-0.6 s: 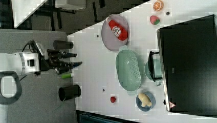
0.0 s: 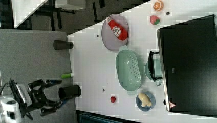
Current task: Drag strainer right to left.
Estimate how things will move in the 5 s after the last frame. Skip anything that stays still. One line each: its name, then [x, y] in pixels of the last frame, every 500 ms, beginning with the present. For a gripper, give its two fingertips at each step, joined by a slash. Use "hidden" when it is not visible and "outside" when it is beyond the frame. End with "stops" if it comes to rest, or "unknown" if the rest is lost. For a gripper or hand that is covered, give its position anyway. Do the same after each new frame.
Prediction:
green oval strainer: [129, 70] [129, 70] [129, 70] [126, 71] [124, 72] [121, 73] [119, 74] [114, 76] [108, 78] [103, 78] [99, 77]
black robot gripper: [62, 82]/[67, 100] [92, 75]/[96, 92] [122, 69]/[125, 83] [127, 66]/[129, 79] [124, 66]/[126, 78] [120, 67]/[122, 79] [116, 68]/[119, 80] [111, 70]/[113, 82] [105, 73]/[106, 85] [101, 72]/[101, 84] [97, 71]/[97, 82]

